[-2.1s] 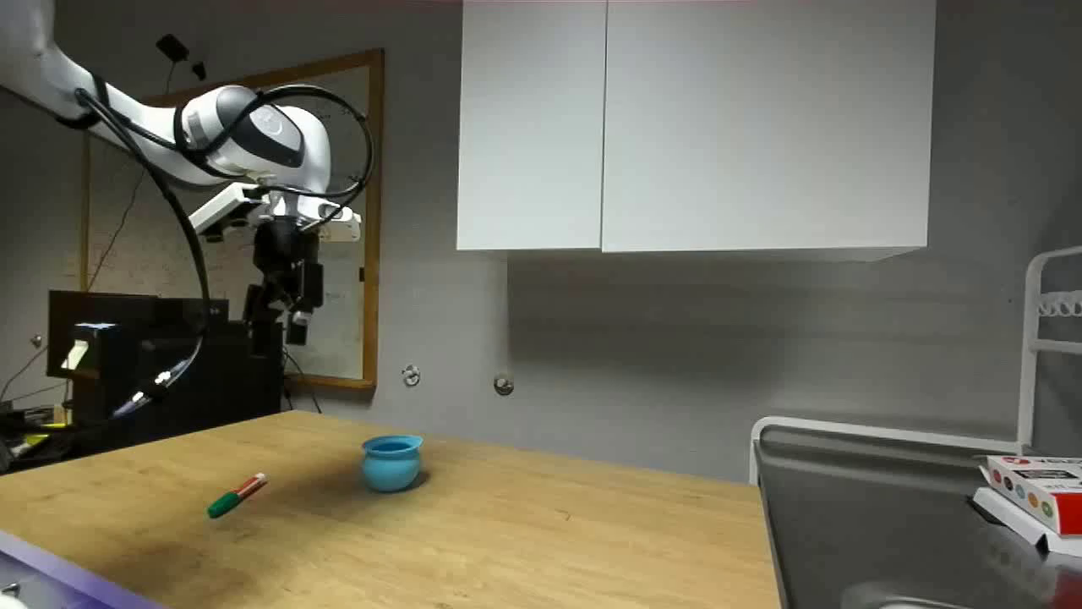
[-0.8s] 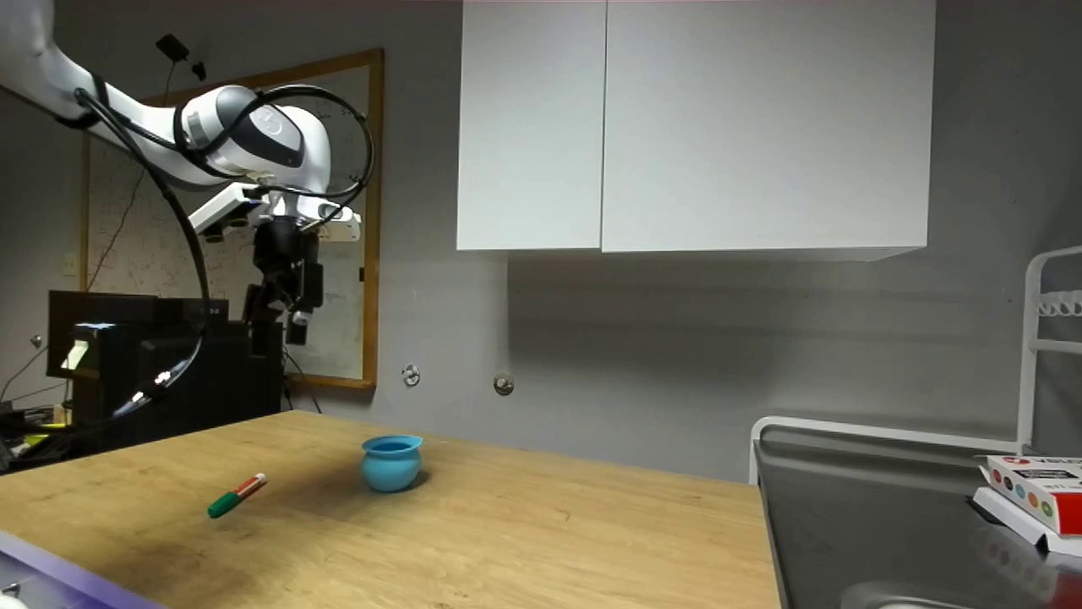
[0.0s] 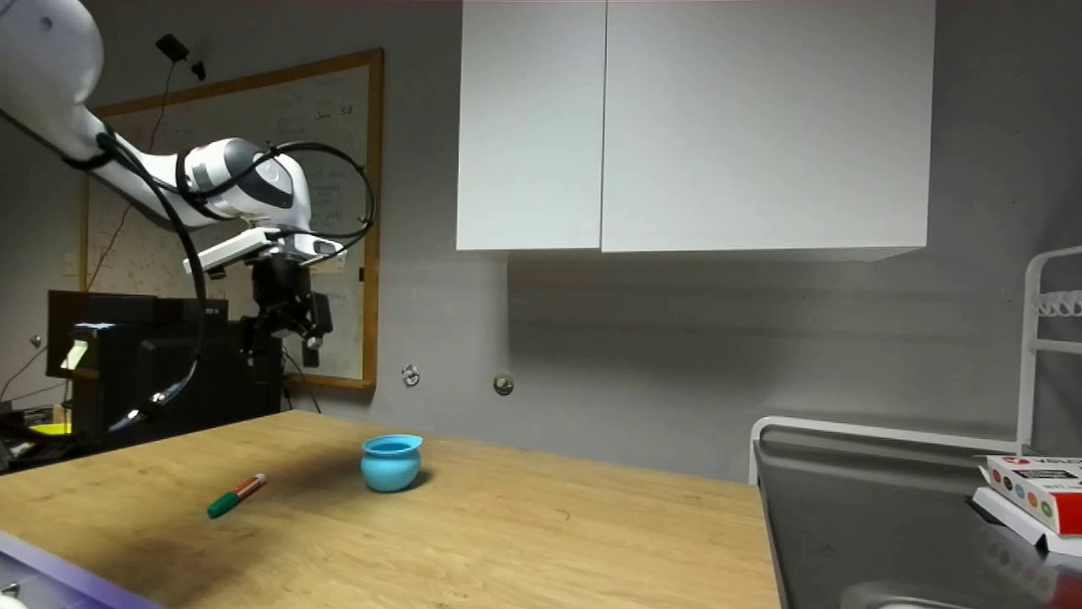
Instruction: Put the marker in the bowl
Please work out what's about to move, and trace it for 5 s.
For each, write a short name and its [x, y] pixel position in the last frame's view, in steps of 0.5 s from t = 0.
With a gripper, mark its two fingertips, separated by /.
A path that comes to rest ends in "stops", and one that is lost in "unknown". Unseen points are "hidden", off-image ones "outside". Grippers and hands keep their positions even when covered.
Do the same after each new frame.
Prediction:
marker with green cap: [237, 496] [237, 496] [236, 496] [226, 496] [206, 496] [206, 496] [206, 496] [206, 496] [209, 495] [216, 494] [224, 493]
gripper: [311, 367]/[264, 382] [320, 410]/[266, 423] [321, 458]/[265, 468] [296, 487]/[237, 492] [271, 475]/[210, 484] [269, 448]/[207, 463] [267, 459]/[204, 472] [255, 473]/[190, 487] [248, 488]/[182, 503] [242, 496]/[201, 506] [237, 493]/[223, 497]

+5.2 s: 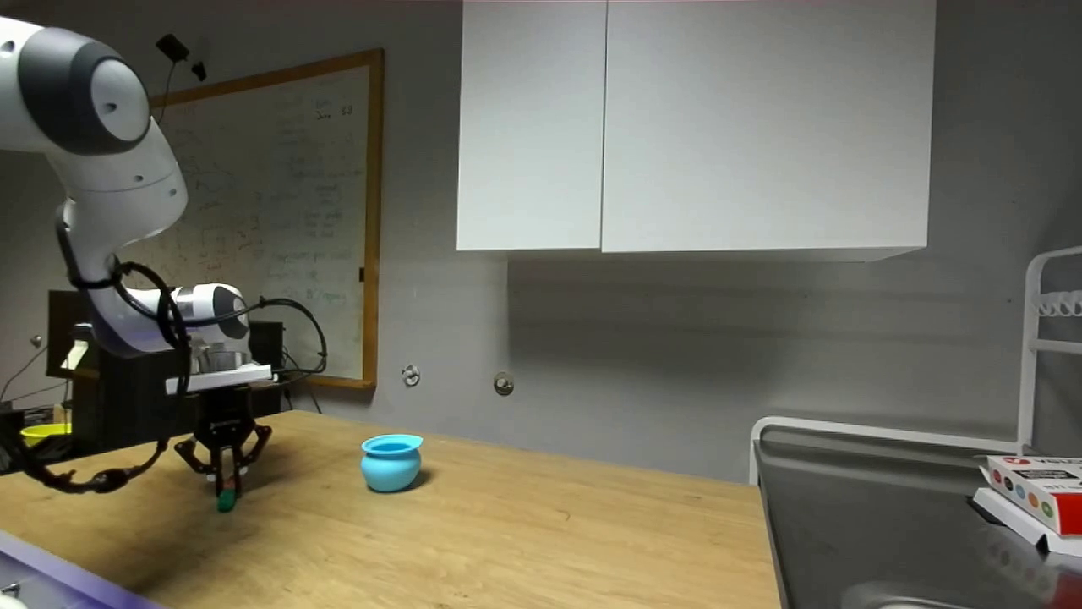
marker with green cap: [227, 492] [262, 463] [298, 433] [327, 412] [358, 389] [374, 385] [391, 390] [409, 401] [415, 423] [412, 442] [407, 449]
gripper: [237, 493]/[223, 497] [266, 472]/[253, 475] [306, 433]/[295, 436] [330, 413]/[322, 416] [366, 390]/[361, 393] [377, 384]/[373, 386] [394, 398]/[392, 399] [414, 402]/[412, 403] [419, 431]/[417, 431] [417, 431]/[411, 433] [413, 423]/[404, 426]

